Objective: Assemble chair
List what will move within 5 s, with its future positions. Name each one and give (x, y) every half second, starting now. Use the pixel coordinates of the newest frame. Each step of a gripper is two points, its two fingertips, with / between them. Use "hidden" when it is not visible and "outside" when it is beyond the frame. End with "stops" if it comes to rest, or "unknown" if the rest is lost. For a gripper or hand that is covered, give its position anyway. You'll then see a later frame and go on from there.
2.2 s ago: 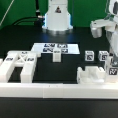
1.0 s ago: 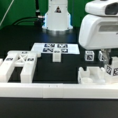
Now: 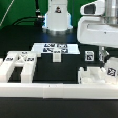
gripper: (109, 63)/outside (110, 63)/outside (105, 61)/outside (104, 64)/outside (106, 66)/outside (111, 66)/outside (109, 65)/outside (108, 64)/outside (105, 63)/outside (103, 64)/outside (104, 66)/outside

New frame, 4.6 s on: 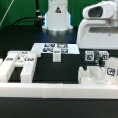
white chair seat: (99, 78) (98, 78) (98, 78) (98, 78) (96, 77) (94, 77) (92, 77) (91, 77) stops
white chair leg: (112, 71) (112, 71) (112, 72) (111, 71) (109, 71) (108, 71) (106, 71) (104, 71) stops
gripper: (102, 65)/outside (104, 67)/outside (107, 67)/outside (109, 66)/(117, 64) (107, 65)/outside (101, 64)/(113, 66) (94, 58)/(117, 62) (80, 43)/(105, 45) (77, 42)/(101, 43) (55, 39)/(76, 39) (50, 46)/(70, 45)

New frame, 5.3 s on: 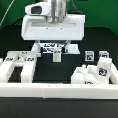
white chair leg: (57, 54) (57, 54) (57, 54) (57, 54) (57, 54) (57, 54) hidden hidden hidden (66, 44) (68, 48)
gripper: (42, 53)/(61, 53) (45, 52)/(63, 51) (47, 51)/(65, 50) (48, 53)/(65, 54) (47, 54)/(65, 55) (48, 53)/(66, 53) (54, 56)/(61, 56) (56, 51)/(64, 51) (59, 46)/(67, 46) (64, 43)/(73, 42) (63, 44)/(72, 44)

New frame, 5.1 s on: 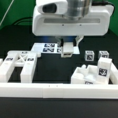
white chair seat: (90, 77) (90, 77) (90, 77) (90, 77) (90, 77) (91, 76) (92, 76) stops
white chair leg: (104, 71) (104, 71) (104, 71) (104, 71) (104, 71) (104, 71) (106, 71) (107, 70) stops
white chair leg: (67, 50) (68, 52) (68, 53) (76, 56) (83, 60) (82, 63) (82, 65) stops
gripper: (63, 46)/(73, 45) (65, 43)/(75, 43) (64, 41)/(75, 41) (74, 44)/(85, 44) (76, 48)/(87, 49) (76, 53)/(86, 53) (78, 54)/(90, 54) (65, 51)/(89, 52) (61, 45)/(86, 45) (64, 45)/(89, 45) (68, 51)/(92, 50)

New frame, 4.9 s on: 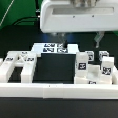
white chair seat: (93, 77) (93, 77) (93, 77) (94, 77) (96, 77) (97, 76) stops
white chair leg: (107, 70) (107, 70) (107, 70) (109, 70) (110, 70) (112, 69) stops
white chair leg: (82, 66) (82, 66) (82, 66) (83, 67) (84, 67) (87, 67) stops
gripper: (68, 48)/(92, 47) (68, 57)/(91, 56) (78, 58)/(88, 57) (78, 57)/(88, 58) (81, 57)/(90, 59) (85, 57)/(92, 61) (77, 57)/(100, 61) (76, 58)/(100, 59) (77, 62)/(98, 59) (80, 62)/(94, 60) (82, 61)/(93, 61)

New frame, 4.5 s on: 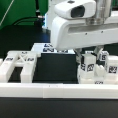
gripper: (80, 62)/(94, 60) (82, 61)/(93, 61) (84, 60)/(94, 62) (85, 60)/(92, 63) (86, 61)/(91, 64) (79, 60)/(98, 65) (73, 61)/(97, 63) (76, 62)/(100, 61) (78, 63)/(97, 61) (82, 63)/(93, 62) (81, 62)/(91, 63)

